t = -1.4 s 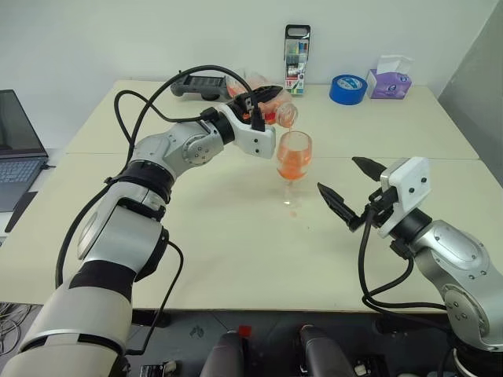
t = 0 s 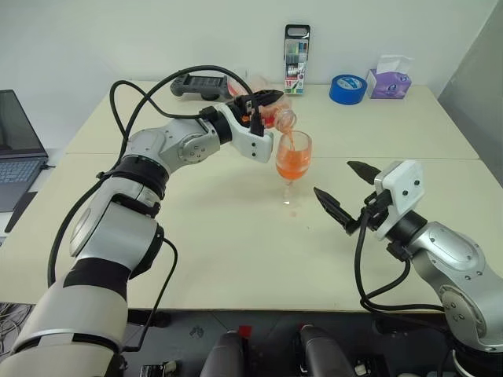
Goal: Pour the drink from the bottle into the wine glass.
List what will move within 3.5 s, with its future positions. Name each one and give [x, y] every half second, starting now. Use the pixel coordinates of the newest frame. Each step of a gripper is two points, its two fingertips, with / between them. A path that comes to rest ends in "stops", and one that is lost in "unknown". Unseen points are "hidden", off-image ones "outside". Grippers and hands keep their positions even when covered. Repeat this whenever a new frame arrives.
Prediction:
clear plastic drink bottle: [258, 98] [240, 93] [177, 120] [166, 154] [168, 159] stops
left gripper: [284, 93]/[266, 113] [244, 72]/[250, 93] [159, 105]/[188, 105] [147, 138]/[174, 137] [149, 143]/[177, 142] [139, 153]/[184, 153] [130, 158]/[182, 157] [126, 160]/[178, 158]
right gripper: [314, 187]/[347, 162] [307, 174]/[340, 147] [284, 141]/[313, 106] [247, 160]/[264, 123] [245, 165]/[261, 127] [246, 167]/[260, 128] [246, 162]/[261, 121] [247, 159]/[262, 116]

